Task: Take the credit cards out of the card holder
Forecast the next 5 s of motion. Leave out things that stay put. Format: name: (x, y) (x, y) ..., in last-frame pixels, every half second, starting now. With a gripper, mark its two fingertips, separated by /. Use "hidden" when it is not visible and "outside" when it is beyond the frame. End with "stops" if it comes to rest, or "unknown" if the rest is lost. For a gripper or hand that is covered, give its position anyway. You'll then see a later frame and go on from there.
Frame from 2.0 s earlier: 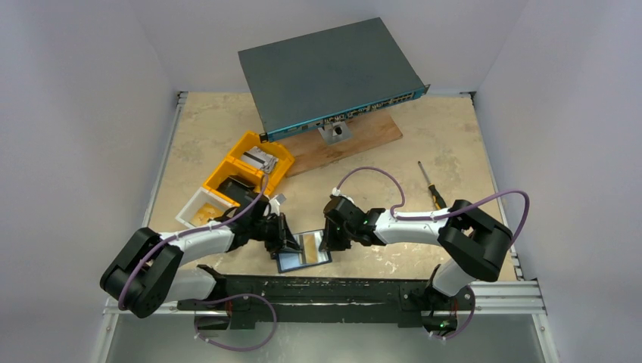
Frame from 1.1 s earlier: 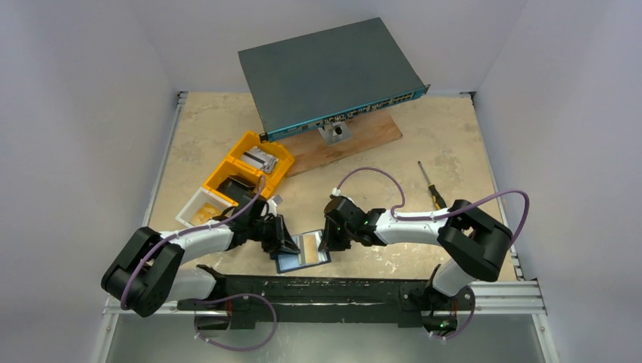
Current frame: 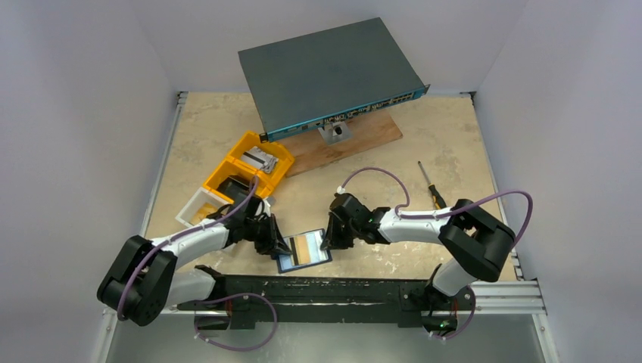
gold credit card with black stripe: (300, 250) (295, 249) (294, 242) (297, 231) (300, 224) (301, 224) (298, 225) (275, 228) (225, 228) (220, 228) (217, 228)
robot's left gripper: (290, 252)/(290, 252) (286, 250)/(286, 250) (286, 246)/(286, 246) (289, 232)/(289, 232) (293, 224)/(293, 224) (291, 226)/(294, 223) (293, 223)/(294, 222) (277, 222)/(277, 221) (219, 226)/(219, 226) (209, 222)/(210, 221) (207, 219)/(220, 211)
robot's right gripper: (324, 246)/(325, 246) (327, 245)/(328, 245) (311, 228)/(329, 229) (303, 219)/(318, 225) (301, 219)/(302, 221) (302, 216)/(302, 216) (296, 216)/(296, 216) (292, 214)/(300, 224) (303, 219)/(323, 224) (313, 218)/(335, 221) (318, 220)/(342, 222)

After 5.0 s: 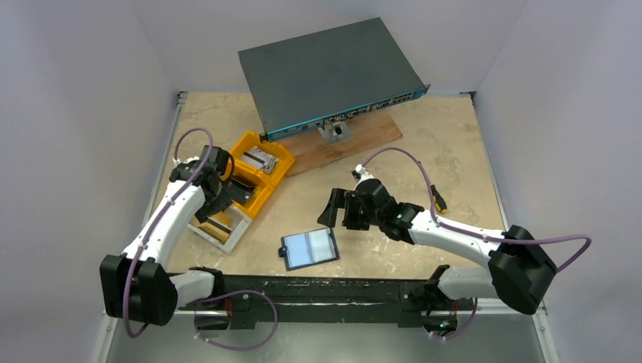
dark blue card holder: (310, 249) (310, 249) (310, 249) (310, 249) (310, 249) (312, 251) (309, 250) (320, 249) (331, 247) (331, 244) (327, 241)
robot's left gripper: (207, 219)/(220, 211) (240, 233)/(257, 226) (276, 252)/(288, 250) (280, 254)/(285, 254) (283, 256)/(284, 256) (286, 256)/(287, 256) (287, 256)/(287, 256) (294, 254)/(295, 254) (317, 245)/(318, 245) (308, 245)/(309, 245) (300, 241)/(302, 241)
robot's right gripper: (319, 220)/(342, 222) (323, 225)/(348, 226) (328, 232)/(350, 233) (326, 237)/(345, 238) (320, 239)/(336, 241) (322, 240)/(338, 244) (317, 238)/(329, 244) (315, 233)/(324, 239) (317, 232)/(323, 235) (320, 238)/(325, 240) (315, 234)/(321, 237)

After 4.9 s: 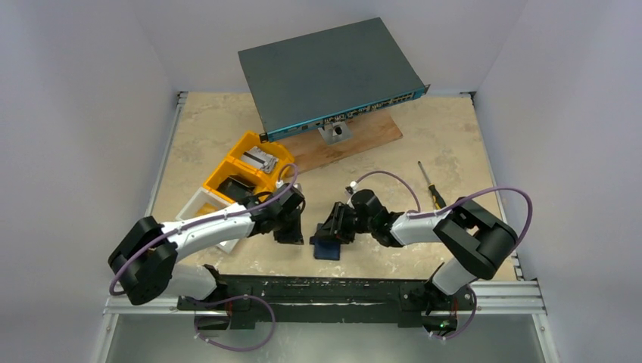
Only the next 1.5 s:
robot's left gripper: (300, 242)/(302, 242) (298, 223)/(303, 223) (276, 198)/(299, 197) (251, 186)/(283, 185)
robot's right gripper: (315, 234)/(321, 237) (311, 223)/(320, 226) (307, 192)/(329, 198) (333, 167)/(359, 171)

